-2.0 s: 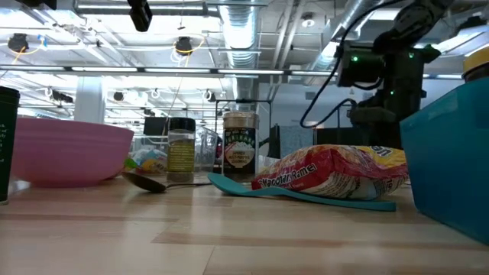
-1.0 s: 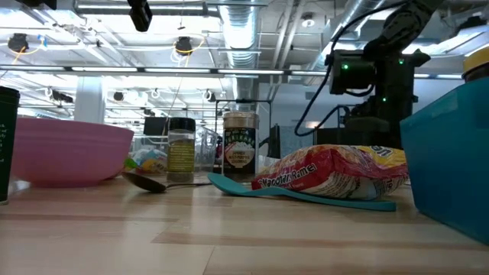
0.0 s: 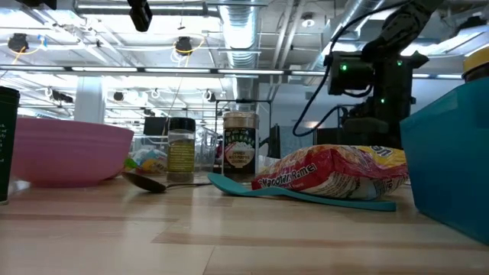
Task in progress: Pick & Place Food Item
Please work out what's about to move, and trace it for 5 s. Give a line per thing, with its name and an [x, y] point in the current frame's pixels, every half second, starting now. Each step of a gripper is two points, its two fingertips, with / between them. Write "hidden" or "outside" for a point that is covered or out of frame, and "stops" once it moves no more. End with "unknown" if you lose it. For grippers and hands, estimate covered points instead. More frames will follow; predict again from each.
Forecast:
metal spoon: hidden hidden hidden hidden [348, 136] [332, 102] [337, 110] [334, 132] hidden hidden hidden
robot's right gripper: [382, 184]/[387, 184] [387, 190]/[391, 190] [389, 190]/[390, 190] [373, 172]/[373, 172] [350, 138]/[350, 138] [323, 102]/[323, 102] [329, 110]/[330, 110] [328, 136]/[329, 137] [322, 149]/[323, 149] [325, 153]/[325, 153] [324, 154]/[325, 154]

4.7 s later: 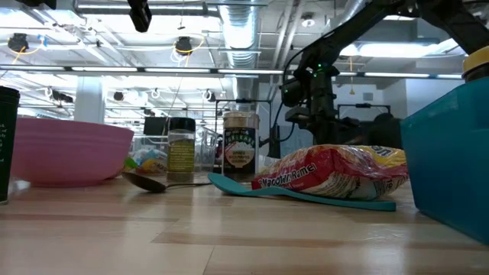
robot's right gripper: [324, 153]/[325, 154] [324, 153]/[325, 154] [325, 153]/[325, 154] [325, 155]/[326, 155] [327, 162]/[328, 163] [327, 164]/[328, 164] [321, 161]/[325, 162] [310, 142]/[315, 143] [310, 113]/[314, 114] [308, 59]/[312, 61] [311, 22]/[314, 25]

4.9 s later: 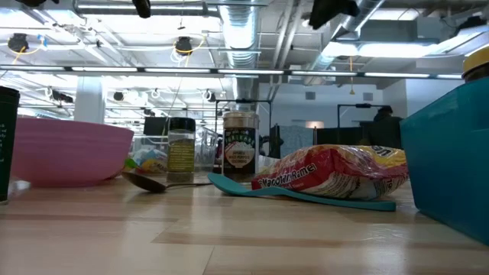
robot's left gripper: outside outside outside outside [204, 8]/outside [207, 40]/[210, 31] [195, 62]/[201, 55] [187, 80]/[194, 75] [185, 93]/[190, 90] [184, 95]/[193, 90] [183, 97]/[199, 88]
robot's right gripper: [312, 27]/[315, 30] [319, 30]/[322, 34] [337, 52]/[338, 57] [349, 72]/[350, 76] [357, 95]/[358, 98] [353, 94]/[355, 98] stops

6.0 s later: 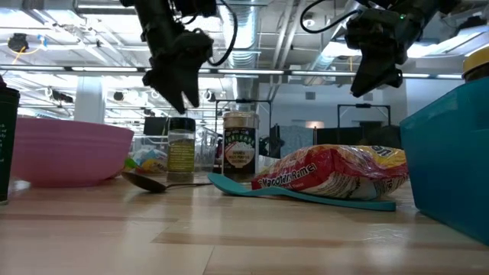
spice jar with yellow label and black cap: [181, 151] [181, 151] [181, 151] [181, 151] [181, 151] [184, 149] [186, 147] [189, 138] [202, 103] [216, 71] [232, 60]
robot's left gripper: [183, 116]/[196, 110] [180, 128]/[192, 123] [180, 138]/[191, 134] [179, 144]/[190, 140] [180, 144]/[190, 140] [184, 142]/[195, 138] [185, 142]/[195, 138] [186, 132]/[196, 127] [188, 94]/[199, 82] [210, 70]/[222, 52] [225, 63]/[236, 43]
robot's right gripper: [353, 93]/[355, 97] [353, 93]/[355, 97] [353, 93]/[355, 97] [352, 92]/[354, 96] [352, 93]/[354, 96] [352, 93]/[354, 96] [352, 93]/[354, 96] [352, 93]/[354, 96] [351, 92]/[353, 96] [334, 78]/[336, 83] [305, 39]/[307, 44]

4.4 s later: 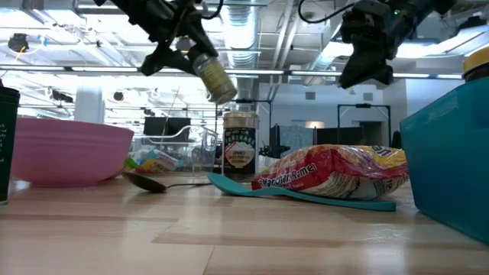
spice jar with yellow label and black cap: [212, 74] [229, 60] [243, 61] [256, 62] [270, 63] [269, 63] [269, 64] [268, 64] [268, 65] [279, 65] [291, 61]
robot's left gripper: [205, 74]/[217, 57] [219, 64]/[231, 45] [243, 67]/[255, 48] [258, 67]/[270, 48] [258, 66]/[270, 47] [259, 66]/[270, 46] [257, 68]/[269, 49] [257, 69]/[269, 49] [256, 69]/[269, 49] [257, 68]/[272, 44] [256, 46]/[268, 19]
robot's right gripper: [341, 84]/[342, 88] [308, 46]/[309, 51] [303, 28]/[304, 33] [298, 30]/[303, 43] [287, 47]/[293, 60] [271, 56]/[279, 66] [258, 64]/[266, 71] [260, 63]/[268, 70] [261, 68]/[266, 72] [267, 71]/[270, 75] [285, 67]/[288, 71]

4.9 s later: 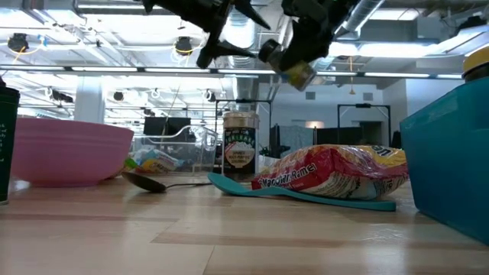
spice jar with yellow label and black cap: [288, 65] [303, 44] [306, 37] [312, 35] [317, 34] [318, 29] [319, 25] [317, 20] stops
robot's left gripper: [257, 54]/[270, 28] [253, 32]/[263, 6] [253, 33]/[264, 8] [268, 50]/[280, 26] [283, 50]/[296, 25] [288, 37]/[299, 10] [289, 36]/[301, 4] [291, 41]/[305, 2] [299, 35]/outside [303, 35]/outside [305, 29]/outside
robot's right gripper: [282, 70]/[285, 73] [296, 48]/[300, 53] [300, 39]/[303, 45] [304, 45]/[308, 51] [310, 34]/[314, 43] [310, 28]/[314, 39] [309, 26]/[312, 36] [307, 19]/[310, 30] stops

